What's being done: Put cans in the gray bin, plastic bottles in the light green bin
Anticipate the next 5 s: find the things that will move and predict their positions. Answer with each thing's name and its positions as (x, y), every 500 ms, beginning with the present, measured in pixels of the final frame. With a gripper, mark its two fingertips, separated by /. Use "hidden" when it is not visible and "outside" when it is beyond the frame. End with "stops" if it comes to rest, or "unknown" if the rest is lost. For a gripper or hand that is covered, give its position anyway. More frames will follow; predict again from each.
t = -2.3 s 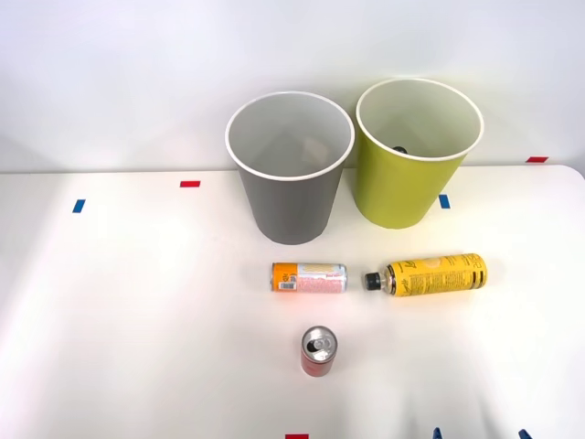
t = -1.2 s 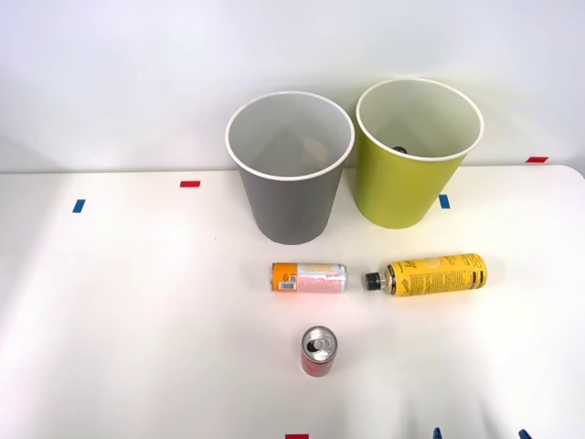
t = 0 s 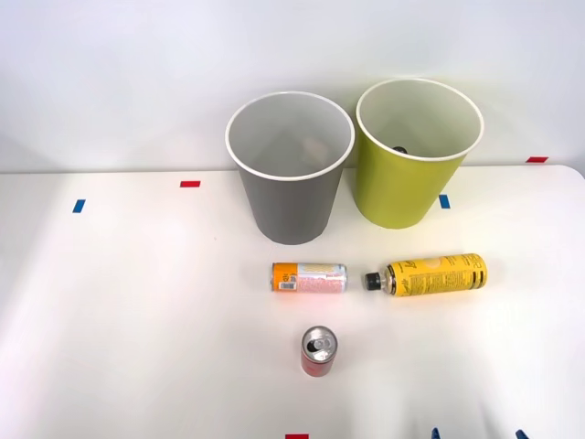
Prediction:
robot's right gripper: (440, 433)/(519, 435) (437, 405)/(510, 404) (436, 369)/(503, 356) (428, 336)/(483, 299) (416, 332)/(458, 285) (422, 321)/(444, 264) (450, 325)/(445, 264) (410, 298)/(404, 242) (420, 301)/(411, 246) (421, 305)/(411, 250) (418, 307)/(408, 253)

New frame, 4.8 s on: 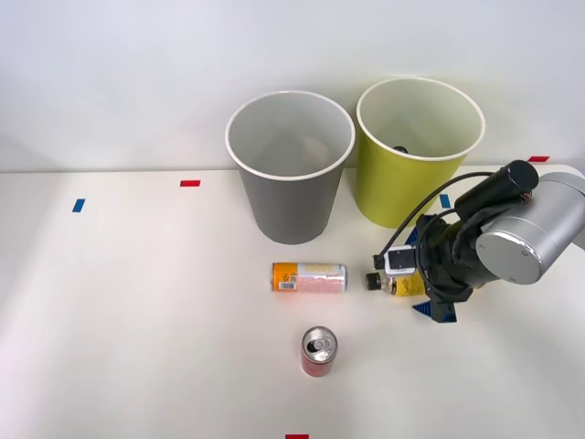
yellow plastic bottle with black cap: (430, 275) (430, 275) (430, 275) (424, 277) (423, 261) (426, 236) (434, 187) (449, 117) (452, 62) (453, 43) (438, 51)
robot's right gripper: (416, 305)/(407, 250) (418, 307)/(409, 253) (416, 303)/(409, 259) (407, 282)/(406, 275) (397, 266)/(398, 261) (393, 236)/(396, 231) (412, 193)/(415, 189) (435, 102)/(440, 100) (445, 34)/(451, 33) (448, 22)/(455, 22) (430, 31)/(434, 30)

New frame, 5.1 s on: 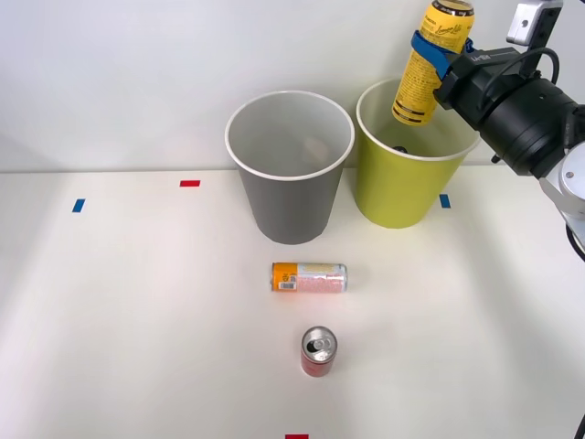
yellow plastic bottle with black cap: (435, 53) (415, 91) (400, 152) (396, 146) (396, 146) (399, 150) stops
robot's right gripper: (427, 32)/(431, 31) (412, 31)/(447, 28) (401, 60)/(453, 52) (433, 140)/(488, 134) (455, 219)/(511, 219) (457, 267)/(519, 270) (454, 272)/(520, 274) (461, 278)/(527, 285) (470, 322)/(543, 326) (446, 415)/(529, 407) outside

